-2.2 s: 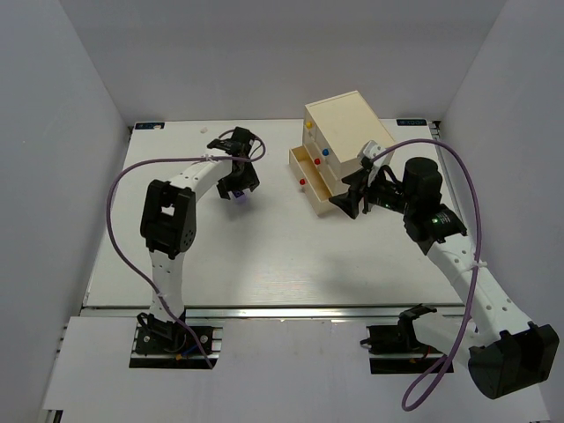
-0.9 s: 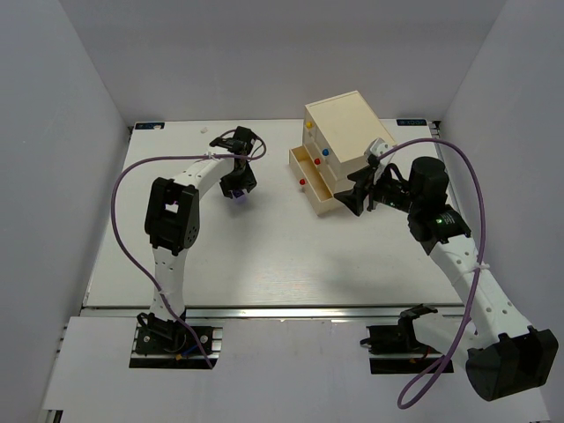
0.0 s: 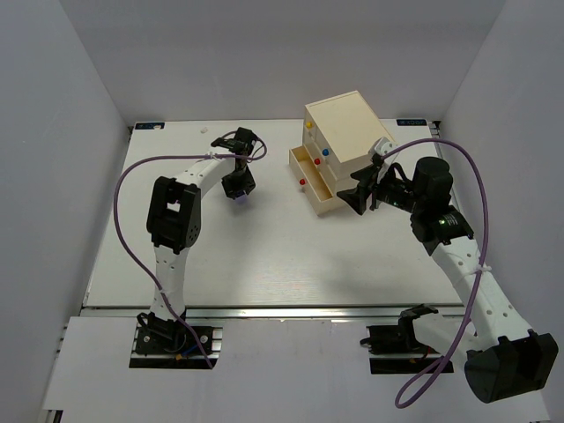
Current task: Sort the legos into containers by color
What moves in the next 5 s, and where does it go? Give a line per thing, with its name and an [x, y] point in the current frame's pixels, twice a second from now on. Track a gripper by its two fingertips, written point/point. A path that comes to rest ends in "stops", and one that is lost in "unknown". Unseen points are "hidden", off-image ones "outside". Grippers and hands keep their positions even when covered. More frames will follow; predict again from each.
purple lego brick: [240, 197] [245, 195] [278, 177] [286, 204] [286, 210] [288, 209] [290, 208] [291, 207] [291, 206] [287, 194] [279, 176]
light purple lego brick: [241, 200] [246, 198] [283, 178] [293, 206] [293, 213] [294, 212] [295, 212] [296, 211] [296, 210] [303, 208] [315, 203]
robot's left gripper: [234, 198]/[246, 194] [240, 195]/[249, 192] [275, 177]/[281, 180] [286, 203]/[285, 208] [287, 210]/[285, 214] [288, 209]/[287, 213] [291, 210]/[291, 213] [291, 209]/[291, 213] [291, 208]/[291, 212] [285, 189]/[287, 194] [279, 176]/[283, 178]
robot's right gripper: [337, 191]/[350, 175] [335, 196]/[350, 174] [325, 214]/[330, 196] [310, 217]/[312, 202] [300, 215]/[300, 200] [292, 215]/[292, 202] [291, 213]/[293, 203] [291, 218]/[294, 208] [293, 216]/[294, 211] [301, 212]/[302, 206] [310, 208]/[313, 201]

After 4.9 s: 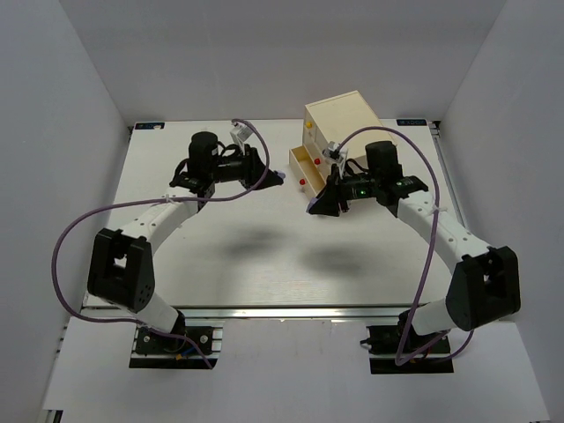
purple lego brick: [279, 176] hidden hidden hidden [319, 187] [319, 187] hidden hidden hidden hidden hidden
light purple lego brick: [313, 205] [325, 191] [332, 189] [334, 189] [334, 189] [330, 197] hidden hidden hidden hidden hidden
robot's left gripper: [278, 177]/[282, 180] [296, 165]/[302, 165] [309, 163]/[315, 163] [310, 159]/[319, 159] [310, 160]/[319, 160] [269, 164]/[275, 164] [221, 206]/[239, 207] [218, 206]/[237, 208] [217, 206]/[237, 208] [217, 206]/[237, 208] [230, 207]/[235, 207]
robot's right gripper: [309, 209]/[311, 203] [320, 196]/[324, 187] [327, 194]/[331, 186] [328, 194]/[333, 185] [328, 194]/[332, 186] [318, 213]/[319, 202] [311, 189]/[309, 179] [318, 187]/[315, 177] [319, 191]/[316, 181] [320, 190]/[316, 178] [314, 184]/[312, 176]

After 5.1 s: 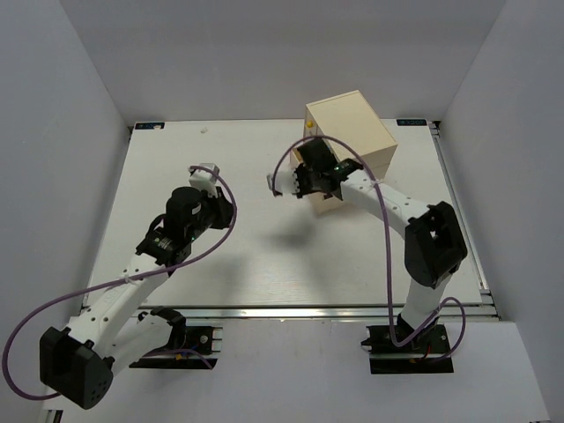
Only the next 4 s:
robot's left gripper: [234, 206]/[235, 207] [272, 213]/[280, 209] [293, 190]/[300, 183] [295, 185]/[301, 178] [298, 184]/[304, 178] [306, 178]/[310, 173] [309, 178]/[313, 174] [286, 182]/[290, 175] [258, 170]/[273, 170]
robot's right gripper: [310, 179]/[309, 175] [341, 100]/[368, 87] [402, 106]/[416, 110] [383, 116]/[393, 119] [377, 128]/[381, 129] [378, 129]/[380, 129] [370, 134]/[379, 135] [397, 123]/[413, 126] [388, 177]/[410, 173]

